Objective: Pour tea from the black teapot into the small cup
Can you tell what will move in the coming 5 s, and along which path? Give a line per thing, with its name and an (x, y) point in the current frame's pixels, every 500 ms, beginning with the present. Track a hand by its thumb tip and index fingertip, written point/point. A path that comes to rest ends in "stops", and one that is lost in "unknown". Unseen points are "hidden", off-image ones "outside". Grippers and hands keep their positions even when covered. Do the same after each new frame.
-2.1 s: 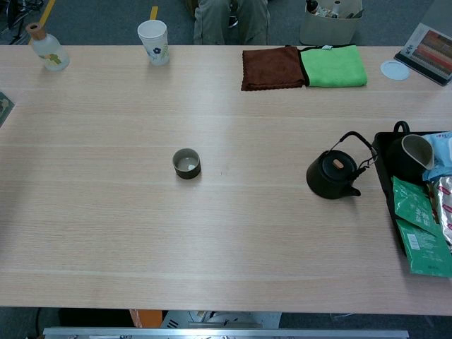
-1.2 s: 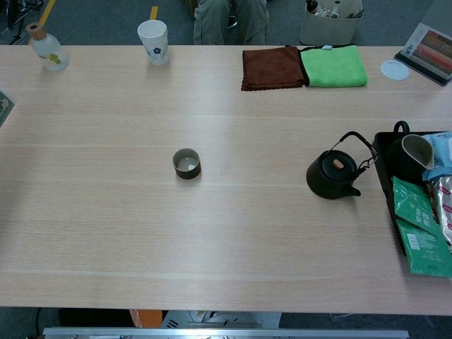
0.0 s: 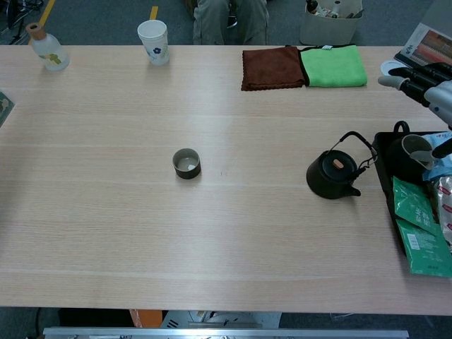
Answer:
black teapot: (336, 171) (336, 171) (336, 171) (331, 168) (322, 163) (314, 156) (314, 156) (314, 157) (314, 163) (308, 175) (302, 185)
right robot hand: (411, 155)/(379, 81) (378, 172)/(341, 108) (366, 176)/(328, 116) (353, 174)/(316, 114) (339, 170)/(304, 109) (330, 162)/(299, 98) (358, 155)/(332, 104) (355, 158)/(332, 119) (362, 174)/(336, 137) (365, 193)/(337, 154) (364, 210)/(328, 166)

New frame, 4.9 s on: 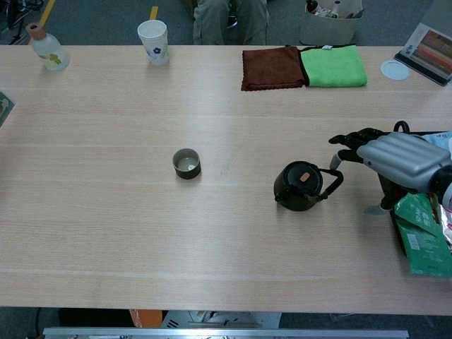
black teapot: (302, 185) (302, 185) (302, 185) (302, 185) (298, 176) (297, 165) stops
right robot hand: (366, 210)/(332, 169) (359, 208)/(319, 158) (333, 201)/(287, 139) (319, 209)/(271, 150) (309, 198)/(266, 137) (314, 182)/(277, 120) (326, 193)/(290, 146) (328, 200)/(302, 165) (327, 205)/(306, 174) (330, 210)/(309, 178) (333, 215)/(315, 191)

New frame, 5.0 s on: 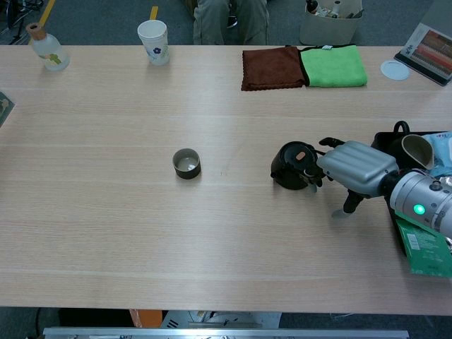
black teapot: (297, 165) (298, 167) (309, 174) (310, 159) (318, 149) (326, 139) (334, 132) (339, 126) (342, 115) (368, 102) (377, 101)
right robot hand: (333, 215)/(315, 191) (314, 199)/(324, 182) (314, 185)/(332, 162) (314, 167)/(339, 143) (309, 152)/(350, 126) (310, 134)/(362, 114) (317, 115)/(370, 109) (325, 102)/(375, 107) (326, 90)/(378, 95) (352, 76)/(405, 81) (361, 75)/(415, 79)
left robot hand: outside outside outside outside outside outside outside outside outside (35, 165)/(59, 105) (102, 174)/(125, 130)

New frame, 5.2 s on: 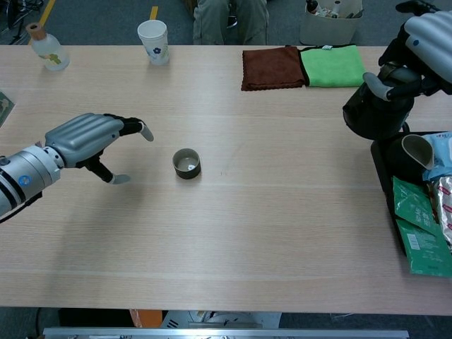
black teapot: (380, 101) (382, 100) (387, 99) (390, 99) (395, 100) (400, 99) (398, 100) (374, 105) (347, 112) (313, 118) (277, 123)
small dark cup: (186, 164) (186, 164) (186, 164) (187, 165) (198, 167) (214, 168) stops
right robot hand: (364, 75)/(419, 79) (367, 76)/(421, 79) (370, 74)/(426, 78) (373, 76)/(429, 79) (376, 77)/(433, 79) (382, 76)/(438, 78) (379, 78)/(435, 79) (352, 87)/(405, 88) (321, 96)/(368, 96) (284, 105)/(323, 104) (245, 114)/(277, 111)
left robot hand: (129, 178)/(152, 140) (161, 179)/(181, 141) (172, 177)/(190, 143) (176, 176)/(191, 148) (187, 178)/(200, 151) (203, 179)/(215, 153) (198, 176)/(215, 136) (140, 144)/(157, 96) (86, 124)/(100, 68) outside outside

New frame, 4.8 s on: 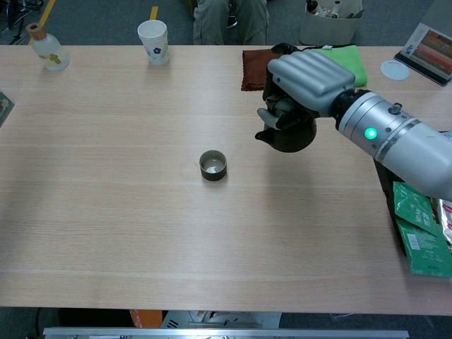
black teapot: (290, 121) (258, 126) (244, 121) (241, 118) (241, 120) (246, 130) (244, 134) (276, 124) (294, 127) (297, 136) (295, 139)
right robot hand: (258, 111)/(295, 109) (224, 119)/(251, 115) (213, 121)/(234, 115) (211, 119)/(231, 112) (210, 121)/(230, 114) (213, 127)/(236, 123) (214, 125)/(239, 124) (251, 109)/(280, 109) (273, 110)/(301, 111) (278, 120)/(304, 121) (278, 126)/(303, 126)

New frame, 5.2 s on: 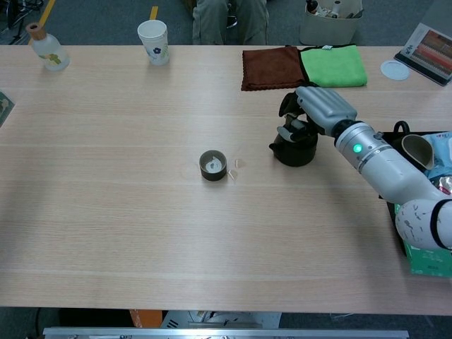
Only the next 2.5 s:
right robot hand: (278, 129)/(302, 128) (278, 139)/(289, 128) (282, 139)/(276, 88) (345, 123)/(350, 49) (424, 105)/(446, 11) outside

